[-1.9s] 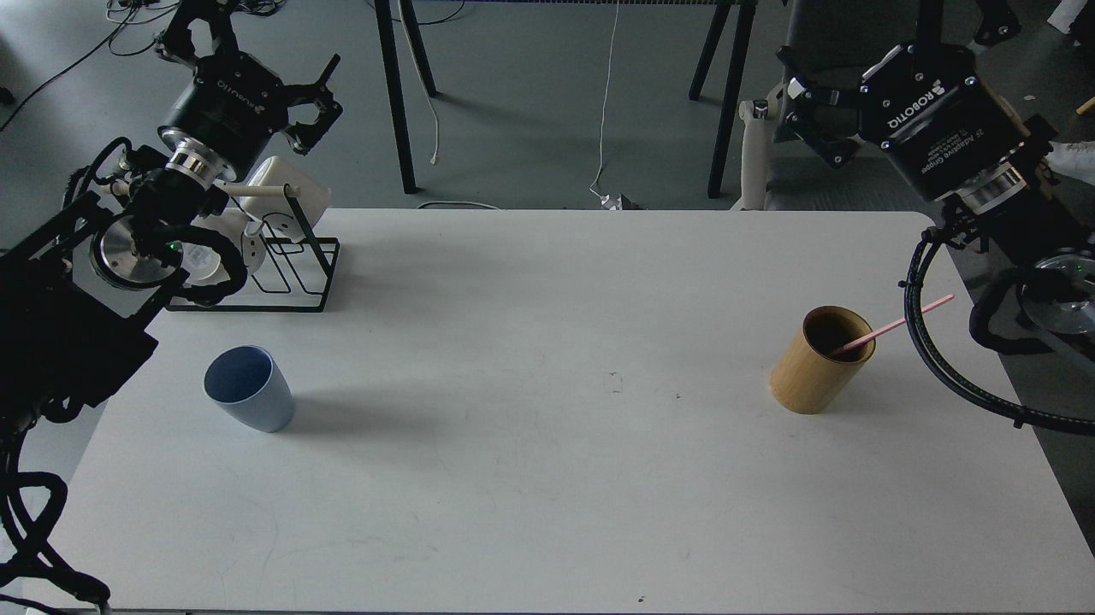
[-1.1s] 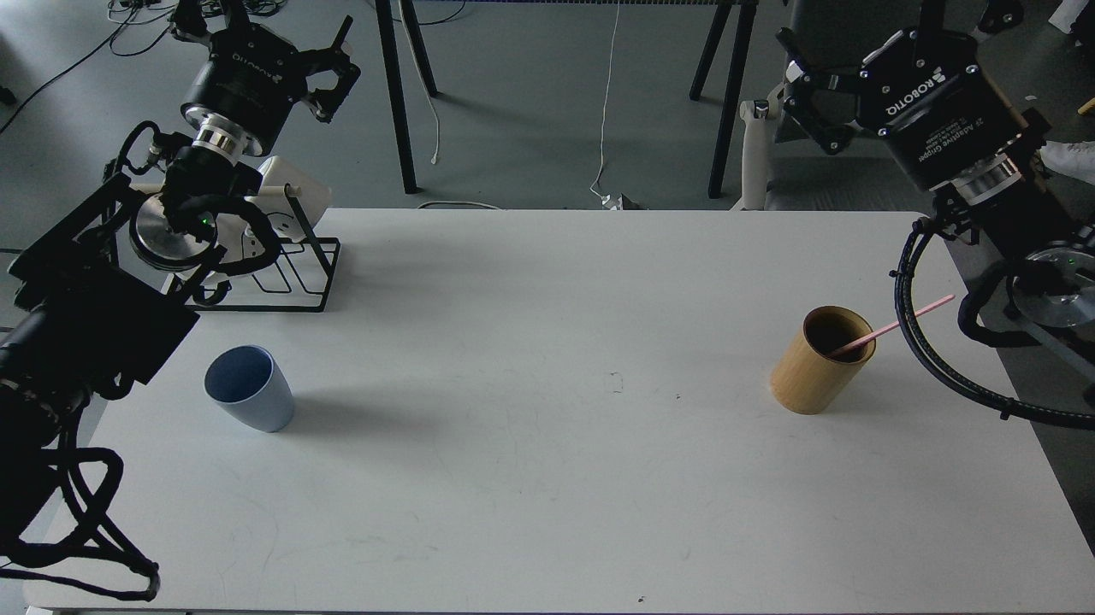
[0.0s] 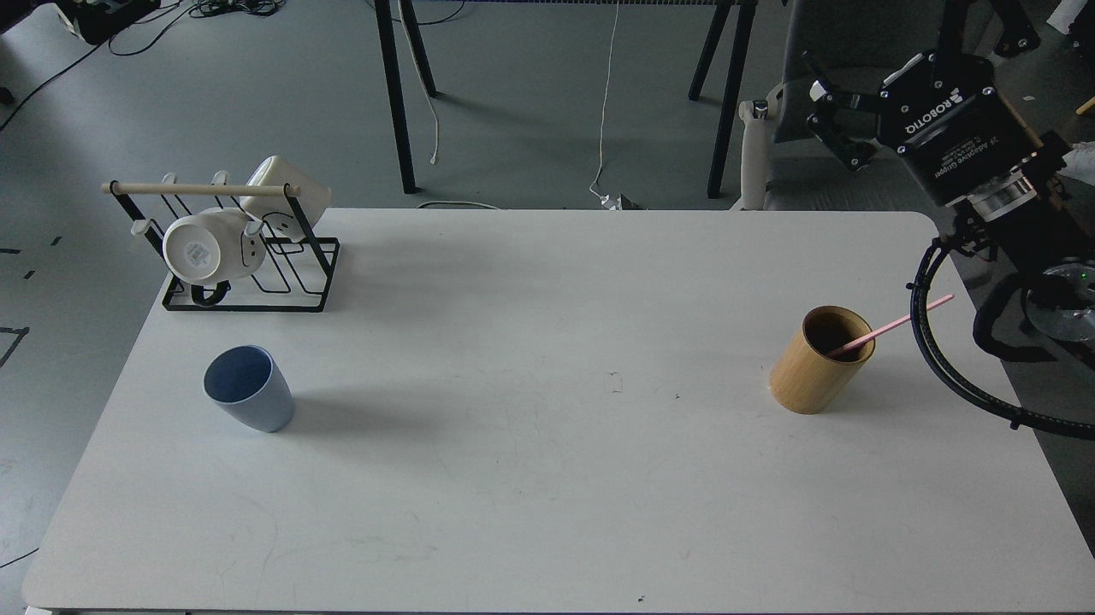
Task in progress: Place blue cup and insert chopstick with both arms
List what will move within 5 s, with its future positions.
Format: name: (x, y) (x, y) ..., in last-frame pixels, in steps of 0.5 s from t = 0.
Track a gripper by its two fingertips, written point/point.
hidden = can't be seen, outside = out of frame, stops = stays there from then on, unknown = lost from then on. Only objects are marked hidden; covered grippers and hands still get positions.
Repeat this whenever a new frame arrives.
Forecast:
blue cup: (250, 389) (250, 389) (250, 389) (250, 389) (250, 389) (250, 389) (250, 389) (251, 385) (294, 348) (499, 315) (556, 326)
robot's left gripper: outside (302, 69)/(290, 117) (267, 171)/(226, 186) (219, 311)/(161, 295) (228, 349)/(172, 337) (245, 363)/(197, 352) (235, 364)/(212, 359) (222, 363)/(217, 362) (252, 331)/(250, 330) (501, 291)/(499, 289) (542, 297)/(539, 294)
robot's right gripper: outside/(809, 48) outside/(823, 57) outside/(826, 77) (931, 3)/(837, 84) (930, 21)/(838, 100) (931, 31)/(841, 108) (931, 42)/(842, 117) (929, 52)/(842, 127) (946, 49)/(856, 122) outside/(938, 61) (1052, 4)/(942, 70)

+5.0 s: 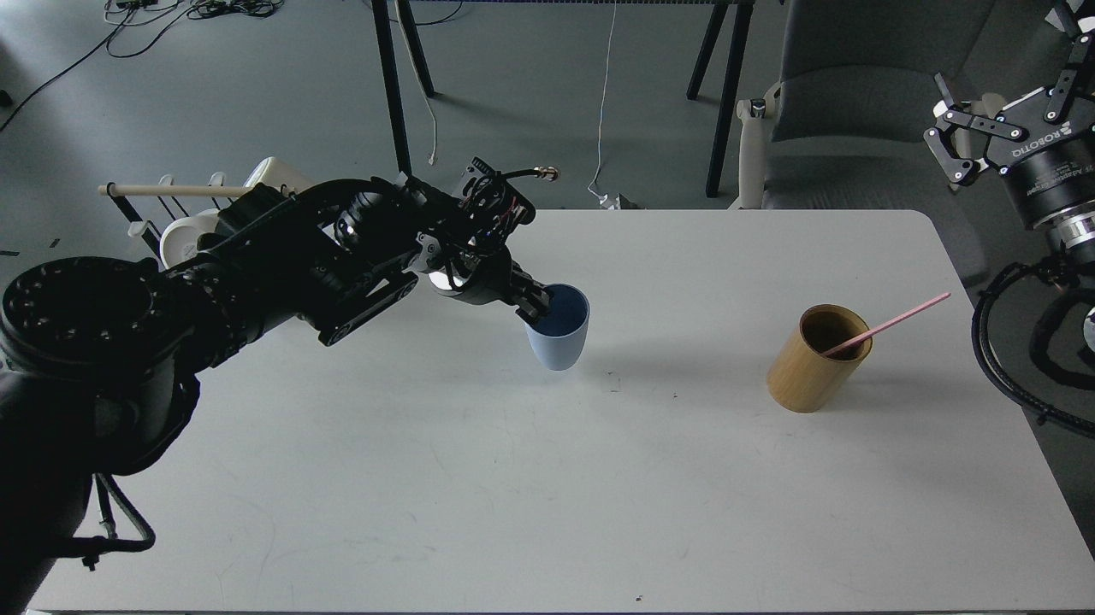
blue cup: (558, 326) (544, 330) (549, 352) stops
robot's left gripper: (540, 296)/(537, 293) (532, 304)/(528, 300) (536, 325)/(528, 317) (582, 324)/(550, 300) (601, 300)/(558, 287) (518, 108)/(506, 156) outside/(457, 69) (405, 39)/(437, 104) (403, 59)/(434, 123) (406, 70)/(437, 133) (405, 83)/(436, 144)
robot's right gripper: (1051, 5)/(942, 71) (1048, 11)/(940, 76) (1045, 19)/(938, 83) (1050, 36)/(945, 98) (1067, 7)/(958, 72) outside/(1013, 51) (1046, 98)/(1074, 132) (969, 234)/(998, 261) (904, 291)/(922, 304) (899, 306)/(912, 314) (894, 302)/(897, 304)

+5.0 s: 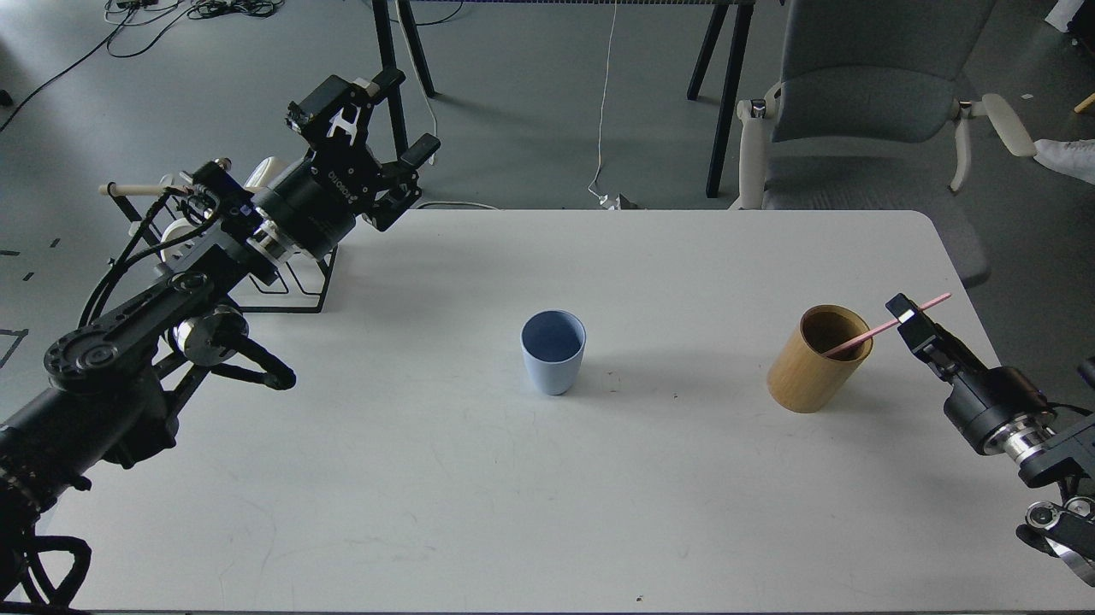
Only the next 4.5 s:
pink chopstick: (874, 333) (876, 318) (952, 210) (804, 170) (635, 207) (574, 256) (560, 309) (587, 326) stops
robot's left gripper: (405, 83)/(436, 144) (405, 84)/(436, 145) (409, 93)/(440, 154) (409, 139)/(437, 196) (396, 144)/(426, 201) (390, 141)/(422, 198) (390, 141)/(422, 198) (389, 130)/(422, 188) (345, 50)/(389, 115) outside/(361, 70)
robot's right gripper: (894, 302)/(897, 304) (906, 282)/(906, 282) (1000, 188)/(1000, 188) (877, 93)/(877, 93) (611, 172)/(611, 172) (568, 220)/(568, 220) (538, 276)/(566, 249) (533, 218)/(579, 192) outside/(743, 4) outside/(811, 35)

